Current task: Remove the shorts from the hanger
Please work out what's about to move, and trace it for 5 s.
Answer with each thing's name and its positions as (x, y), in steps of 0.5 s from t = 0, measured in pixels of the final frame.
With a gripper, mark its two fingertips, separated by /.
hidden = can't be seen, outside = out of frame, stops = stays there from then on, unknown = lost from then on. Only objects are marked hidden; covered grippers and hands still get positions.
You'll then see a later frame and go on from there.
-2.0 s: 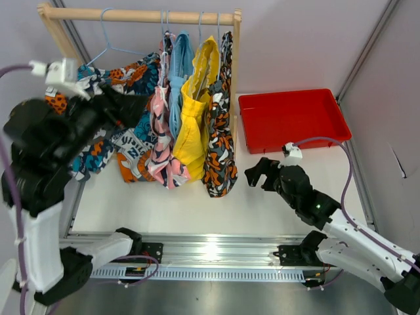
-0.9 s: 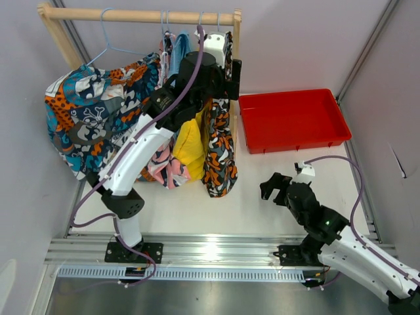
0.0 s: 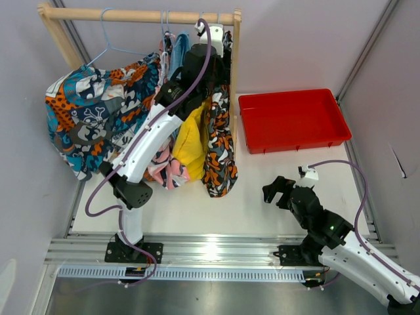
orange camouflage shorts: (220, 128) (219, 131) (219, 131) (214, 131) (193, 131) (173, 183) (169, 192) (166, 195) (201, 174) (201, 178) (200, 181)
yellow shorts: (196, 115) (194, 115) (193, 115) (192, 115) hidden (193, 100) stops
pink patterned shorts: (165, 128) (164, 128) (164, 128) (163, 128) (158, 125) (156, 118) stops
light blue wire hanger: (219, 60) (218, 60) (217, 60) (214, 58) (185, 68) (173, 142) (172, 146) (169, 152) (175, 149) (175, 136) (169, 123)
light blue wire hanger: (199, 60) (199, 60) (199, 60) (198, 60) (192, 59) stops
robot's left gripper: (211, 66)/(227, 67) (217, 60)/(219, 60) (220, 65)/(220, 65) (214, 62)/(214, 62) (180, 72)/(180, 72) (164, 147)/(164, 147) (163, 157)/(163, 157) (162, 167)/(162, 167) (170, 170)/(170, 170) (169, 170)/(169, 170) (171, 131)/(171, 131)
robot's right gripper: (264, 188)/(284, 192) (264, 189)/(284, 193) (264, 189)/(284, 193) (264, 189)/(284, 193) (263, 186)/(283, 188) (245, 168)/(263, 160) (223, 166)/(240, 152) (220, 147)/(220, 147) (264, 108)/(264, 108) (260, 105)/(260, 105) (218, 171)/(218, 171)

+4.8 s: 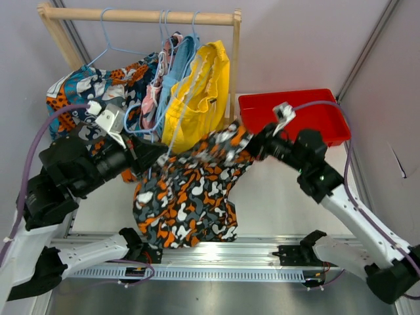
orange camouflage shorts: (191, 191) (221, 159) (297, 92) (302, 90) (292, 108) (287, 119) stops
yellow shorts: (194, 100) (197, 104) (199, 109) (198, 114) (196, 116) (195, 116) (196, 115) (198, 112) stops
pink patterned shorts: (156, 118) (158, 122) (160, 124) (160, 125) (160, 125) (160, 125) (161, 124) stops
light blue wire hanger: (165, 125) (177, 118) (189, 129) (193, 127) (204, 107) (214, 84) (216, 67) (221, 64) (222, 62) (218, 62) (217, 62)
light blue wire hanger: (190, 59) (192, 59) (193, 59) (195, 59) (197, 59) (199, 59) (201, 59) (200, 57) (197, 56) stops
robot's left gripper: (169, 145)/(169, 145) (191, 125)/(191, 125) (192, 145)/(192, 145) (202, 131)/(202, 131) (209, 109)/(209, 109) (222, 70)/(222, 70) (226, 55)/(226, 55) (219, 54)/(235, 52) (204, 59)/(226, 59) (187, 61)/(208, 62) (187, 66)/(206, 66)
robot's right gripper: (238, 140)/(238, 140) (222, 152)/(222, 152) outside (306, 48)/(306, 48) (269, 94)/(278, 98) (259, 140)/(268, 143) (249, 152)/(257, 154) (247, 154)/(255, 156) (245, 157)/(255, 159) (246, 156)/(256, 158) (249, 160)/(260, 161)

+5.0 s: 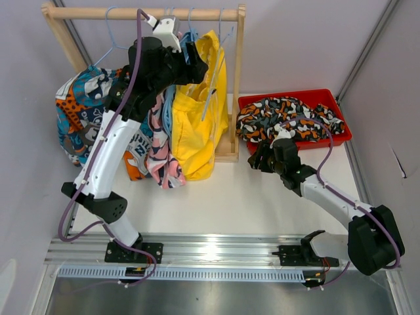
yellow shorts: (199, 112) (199, 112) (200, 112) (199, 112) (198, 111) (187, 118) (175, 148) (172, 164) (173, 175) (173, 180) (191, 168)
light blue shorts: (178, 93) (178, 93) (178, 93) (178, 93) (177, 94) (178, 104) (178, 98) stops
pink patterned shorts: (164, 123) (164, 123) (164, 123) (164, 123) (163, 123) (157, 123) (154, 115) stops
light blue wire hanger: (217, 62) (222, 62) (223, 62) (221, 62) (221, 62) (220, 62) (219, 62) (219, 62) (222, 62) (224, 62) (227, 59)
light blue wire hanger: (196, 56) (196, 56) (196, 56) (194, 56) (189, 54) (175, 71) (158, 134) (164, 155) (166, 167) (167, 173) (179, 162)
robot's left gripper: (187, 66)/(206, 66) (183, 66)/(203, 67) (178, 65)/(199, 66) (188, 68)/(197, 68) (189, 64)/(189, 64) (174, 78)/(174, 78) (152, 140)/(152, 140) (160, 162)/(160, 162) (165, 185)/(165, 185) (165, 188)/(165, 188) (168, 189)/(168, 189)
robot's right gripper: (249, 160)/(260, 161) (249, 161)/(260, 163) (249, 162)/(260, 164) (249, 163)/(259, 165) (247, 166)/(257, 167) (248, 159)/(258, 160) (240, 144)/(250, 142) (221, 143)/(232, 136) (221, 134)/(234, 127) (221, 137)/(223, 136) (240, 116)/(240, 116)

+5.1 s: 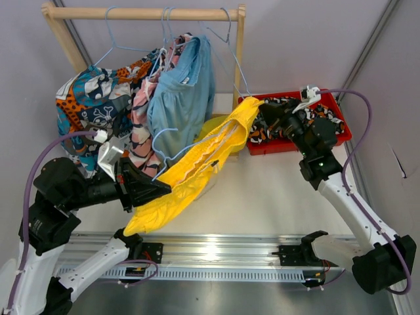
yellow shorts: (197, 164) (195, 177) (187, 203) (269, 129) (291, 114) (287, 123) stops
pink patterned shorts: (154, 115) (157, 118) (158, 120) (158, 121) (158, 121) (162, 123) (167, 125) (164, 125) stops
light blue wire hanger: (228, 58) (228, 58) (226, 61) (221, 61) (219, 60) (220, 61) (223, 62) (227, 61) stops
light blue wire hanger: (182, 159) (174, 144) (171, 145) (170, 152) (173, 146) (182, 123) (193, 85) (202, 60) stops
robot's left gripper: (172, 188)/(172, 188) (172, 190)/(172, 190) (175, 154)/(175, 154) (177, 164)/(177, 164) (183, 158)/(183, 158) (190, 133)/(190, 133) (205, 88)/(205, 88) (211, 61)/(211, 61) (208, 70)/(220, 70) (175, 58)/(192, 62) (178, 67)/(193, 69)
robot's right gripper: (260, 103)/(260, 103) (255, 110)/(255, 110) (206, 177)/(206, 177) (325, 22)/(325, 22) (324, 32)/(324, 32) (287, 124)/(297, 128) (289, 140)/(299, 143) (290, 147)/(300, 150) (283, 152)/(302, 157) (276, 156)/(294, 161) (278, 159)/(296, 164)

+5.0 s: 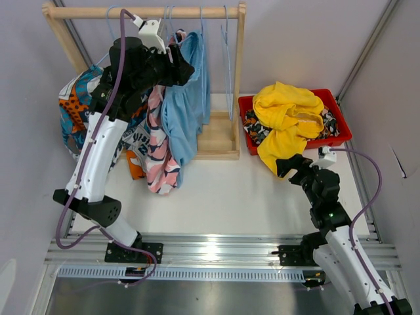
light blue shorts: (185, 104) (184, 104) (184, 104) (185, 104) (183, 104) (184, 104) (184, 104) (183, 104) (182, 105) (168, 117) (162, 143)
pink patterned shorts: (164, 125) (163, 125) (162, 125) (164, 125) (160, 125) (160, 125) (160, 125) (160, 125) (160, 125) (157, 117) (164, 113)
light blue wire hanger: (177, 55) (177, 55) (177, 55) (177, 55) (177, 55) (177, 55) (177, 55) (176, 55) (175, 55) (159, 62) (154, 93)
robot's left gripper: (178, 67)/(193, 69) (172, 69)/(188, 70) (170, 67)/(186, 68) (168, 64)/(185, 64) (175, 64)/(188, 64) (175, 51)/(178, 51) (174, 54)/(181, 53) (177, 57)/(181, 57) (176, 57)/(176, 57) (160, 62)/(160, 62) (157, 103)/(157, 103)
robot's right gripper: (278, 160)/(296, 164) (277, 162)/(296, 167) (277, 162)/(296, 167) (277, 162)/(296, 167) (277, 163)/(295, 168) (276, 162)/(295, 167) (276, 163)/(295, 167) (277, 163)/(296, 168) (277, 163)/(296, 167) (278, 154)/(297, 158) (269, 147)/(288, 145)

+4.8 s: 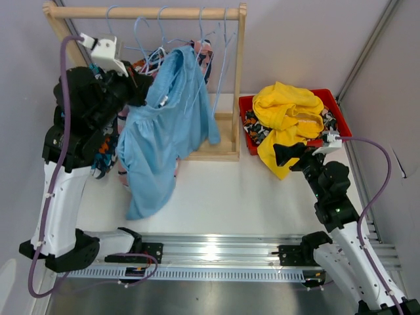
light blue shorts: (164, 128) (157, 176) (160, 189) (178, 182) (192, 181) (198, 202) (240, 155) (268, 130) (279, 130) stops
light blue wire hanger: (152, 72) (159, 140) (160, 162) (164, 162) (165, 142) (155, 126) (154, 126) (162, 117) (170, 92) (183, 64) (196, 58)
robot's left gripper: (152, 77)/(152, 77) (155, 148)/(155, 148) (151, 165)/(151, 165) (153, 169)/(153, 169) (155, 162)/(155, 162) (153, 133)/(153, 133) (146, 135)/(146, 135) (158, 129)/(158, 129) (170, 96)/(170, 96) (186, 52)/(186, 52) (206, 48)/(206, 48)
robot's right gripper: (275, 144)/(295, 145) (248, 149)/(264, 135) (218, 158)/(234, 142) (235, 132)/(235, 132) (258, 124)/(259, 124) (209, 177)/(209, 177) (262, 89)/(262, 88) (316, 31)/(316, 31) (285, 115)/(307, 121) (290, 144)/(311, 154) (287, 154)/(306, 164)

